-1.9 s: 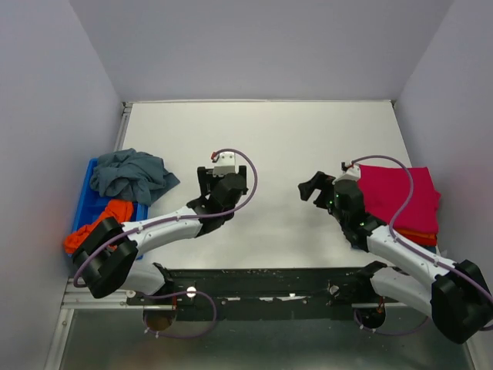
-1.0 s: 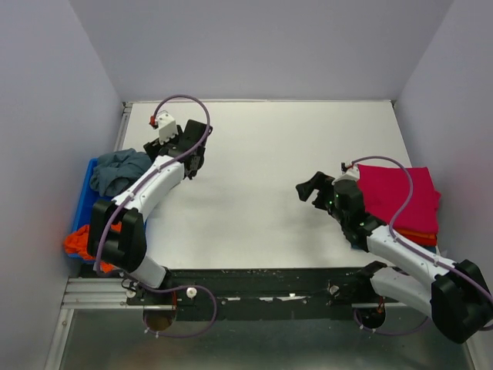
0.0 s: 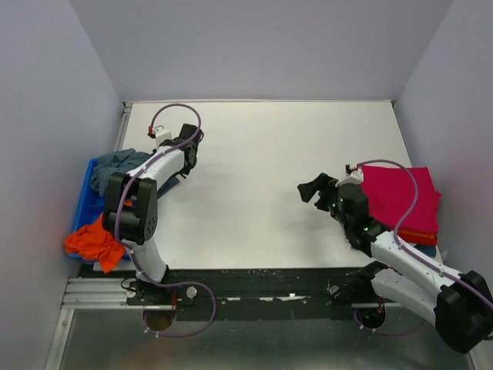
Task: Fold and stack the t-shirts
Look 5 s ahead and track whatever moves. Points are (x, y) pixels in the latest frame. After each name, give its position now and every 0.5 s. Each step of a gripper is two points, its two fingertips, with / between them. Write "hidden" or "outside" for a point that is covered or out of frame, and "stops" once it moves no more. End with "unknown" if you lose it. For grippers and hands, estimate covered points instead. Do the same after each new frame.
dark teal t-shirt: (132, 176) (132, 176) (134, 175) (148, 163) (238, 104) (279, 130) (287, 160) (291, 179) stops
robot's left gripper: (159, 174)/(159, 174) (147, 165)/(162, 156) (155, 163)/(155, 163) (150, 117)/(150, 117) (252, 25)/(252, 25) (217, 127)/(217, 127) (201, 188)/(216, 186) (203, 186)/(221, 185) (211, 185)/(228, 185) (238, 187)/(253, 189) (265, 187)/(274, 189)
robot's right gripper: (300, 185)/(319, 191) (299, 186)/(318, 192) (299, 186)/(318, 192) (300, 185)/(318, 191) (305, 182)/(324, 189) (308, 182)/(328, 189) (295, 183)/(313, 188) (275, 195)/(287, 198) (266, 196)/(277, 198) (283, 181)/(295, 182) (303, 189)/(315, 192)

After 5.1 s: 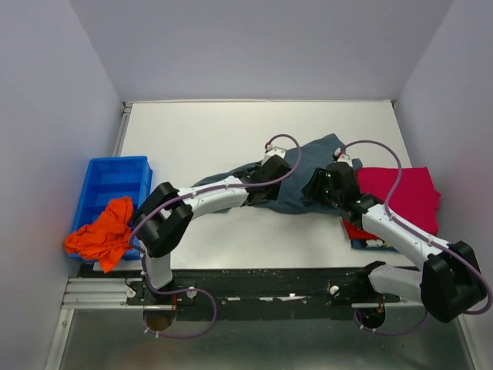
dark teal t-shirt: (288, 180) (288, 180) (288, 180) (285, 179) (284, 180) (278, 179) (276, 178) (275, 179) (275, 179) (273, 176) (275, 158)
robot's left gripper: (264, 188)/(273, 191) (263, 198)/(268, 199) (256, 193)/(256, 193) (215, 186)/(215, 186) (188, 194)/(188, 194) (182, 199)/(182, 199) (181, 200)/(181, 200) (177, 208)/(177, 208) (178, 207)/(178, 207) (179, 200)/(179, 200) (184, 102)/(184, 102)
robot's right gripper: (304, 189)/(315, 192) (306, 188)/(317, 192) (311, 187)/(322, 191) (331, 197)/(344, 206) (334, 208)/(345, 218) (327, 198)/(336, 206) (328, 191)/(337, 198) (328, 186)/(336, 193) (325, 194)/(332, 199) (331, 190)/(331, 190) (354, 84)/(354, 84)

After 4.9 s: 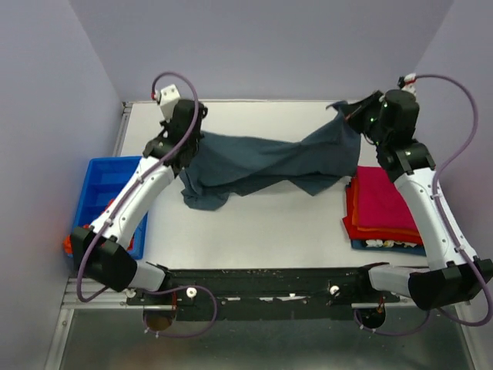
dark teal t-shirt: (270, 160) (296, 154) (289, 175) (252, 128) (252, 100) (260, 155) (258, 163) (258, 164) (257, 165) (257, 171) (257, 172)
robot's left gripper: (187, 130)/(187, 130) (128, 77)/(128, 77) (128, 68)/(128, 68) (139, 35)/(139, 35) (165, 91)/(165, 91) (166, 173)/(166, 173) (166, 193)/(166, 193) (175, 174)/(175, 174) (166, 176)/(166, 176) (154, 183)/(154, 183) (157, 188)/(157, 188)
robot's right gripper: (344, 107)/(344, 107) (425, 73)/(425, 73) (421, 38)/(421, 38) (360, 25)/(360, 25) (351, 75)/(351, 75) (349, 166)/(349, 166) (344, 194)/(344, 194) (315, 167)/(315, 167) (308, 225)/(308, 225) (309, 224)/(325, 231) (295, 231)/(306, 232)

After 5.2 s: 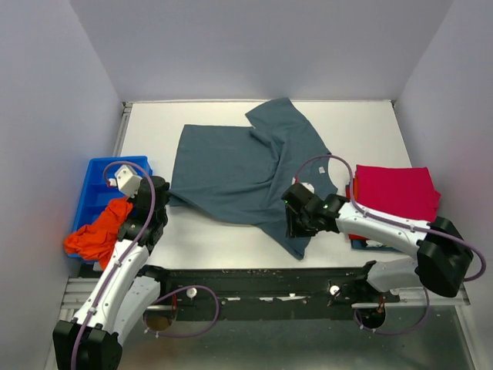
dark teal t-shirt: (257, 172) (257, 172) (257, 170) (256, 150) (258, 96) (281, 117) (264, 126) (278, 67) (267, 130) (257, 155) (254, 159)
robot's left gripper: (157, 188)/(157, 188) (157, 187)/(157, 187) (158, 187)/(158, 187) (163, 147)/(163, 147) (117, 59)/(117, 59) (118, 18)/(118, 18) (154, 13)/(154, 13) (162, 40)/(162, 40) (156, 106)/(156, 106) (153, 170)/(153, 170) (158, 177)/(158, 177)
robot's right gripper: (288, 235)/(297, 234) (285, 239)/(294, 239) (298, 234)/(298, 234) (325, 137)/(325, 137) (409, 46)/(409, 46) outside (373, 12)/(373, 12) (398, 5)/(398, 5) (357, 118)/(357, 118) (357, 180)/(357, 180) (339, 166)/(339, 166)

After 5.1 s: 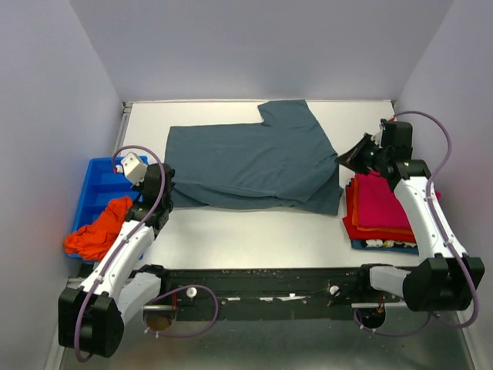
robot's left gripper: (159, 179)/(159, 179) (159, 180)/(159, 180) (163, 171)/(163, 171) (163, 166)/(163, 166) (156, 166)/(171, 153) (162, 191)/(173, 178) (164, 206)/(172, 195) (166, 207)/(173, 196) (168, 205)/(174, 196) (167, 210)/(172, 201) (168, 199)/(168, 199)
robot's right gripper: (338, 160)/(338, 160) (324, 137)/(324, 137) (323, 134)/(323, 134) (322, 127)/(322, 127) (318, 131)/(326, 137) (335, 182)/(338, 186) (336, 192)/(339, 196) (340, 194)/(340, 194) (344, 189)/(344, 189) (336, 186)/(338, 189) (332, 187)/(336, 192)

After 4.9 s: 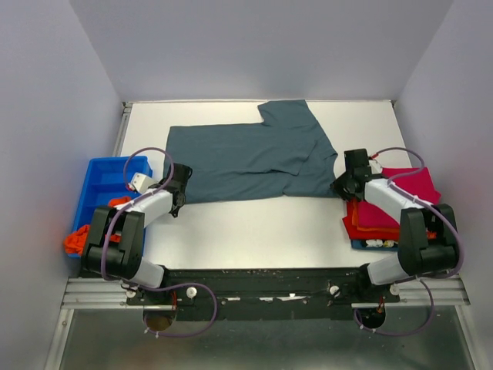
dark teal t-shirt: (253, 157) (253, 158) (252, 159) (249, 161) (249, 162) (249, 161) (248, 162) (249, 173) (250, 179) stops
robot's left gripper: (168, 201)/(168, 201) (167, 198)/(167, 198) (160, 197)/(160, 197) (159, 207)/(159, 207) (159, 206)/(159, 206) (159, 206)/(159, 206) (156, 181)/(156, 181) (153, 200)/(153, 200) (152, 219)/(152, 219) (144, 212)/(157, 192) (159, 159)/(173, 147)
robot's right gripper: (333, 188)/(336, 191) (332, 191)/(337, 196) (336, 194)/(340, 199) (340, 195)/(345, 200) (332, 198)/(338, 205) (336, 199)/(336, 199) (333, 155)/(333, 155) (341, 190)/(341, 190) (341, 221)/(343, 223) (338, 185)/(348, 194) (327, 139)/(335, 145)

